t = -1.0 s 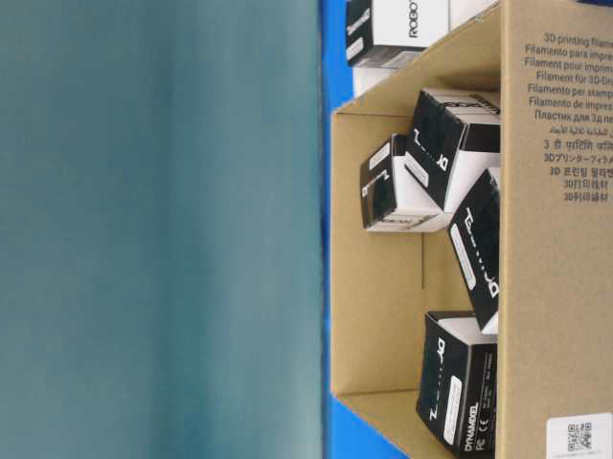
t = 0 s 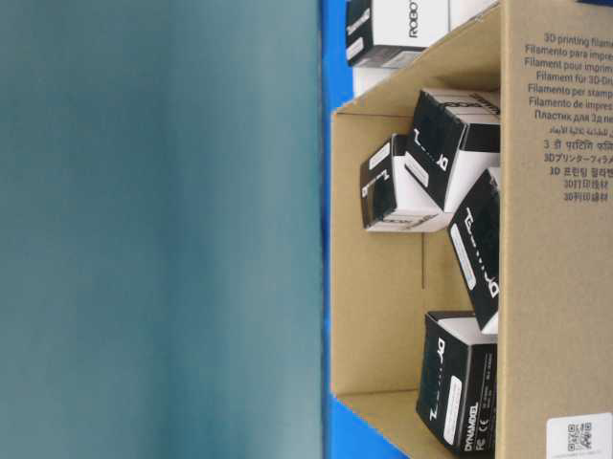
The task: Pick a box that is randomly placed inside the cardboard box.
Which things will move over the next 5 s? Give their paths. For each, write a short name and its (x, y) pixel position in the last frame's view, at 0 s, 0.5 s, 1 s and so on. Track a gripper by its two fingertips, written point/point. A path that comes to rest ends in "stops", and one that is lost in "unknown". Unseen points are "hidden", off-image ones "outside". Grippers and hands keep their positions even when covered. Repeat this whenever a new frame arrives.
small black-and-white Dynamixel box: (404, 185) (404, 185) (404, 185) (404, 185) (404, 186) (404, 192) (375, 219) (186, 237) hidden hidden (24, 2)
black robot gripper: outside (94, 90)/(91, 101) (241, 167)/(239, 197) (312, 142)/(311, 245) (371, 137)/(382, 238) (395, 146)/(411, 235) (377, 171)/(390, 260) (186, 188)/(186, 278) outside outside outside

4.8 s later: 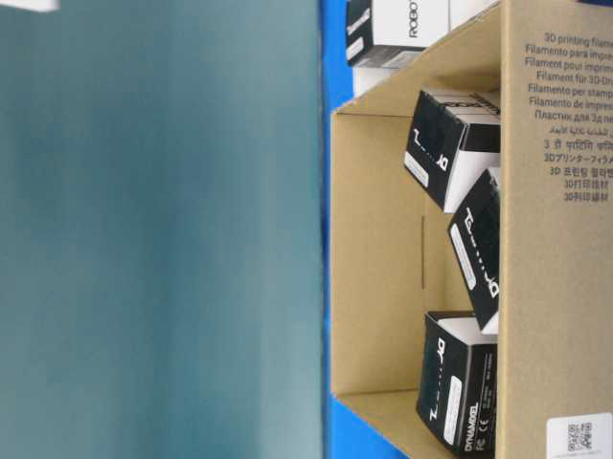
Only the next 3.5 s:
small black-and-white Dynamixel box: (24, 2) hidden hidden (454, 6) (451, 6) stops

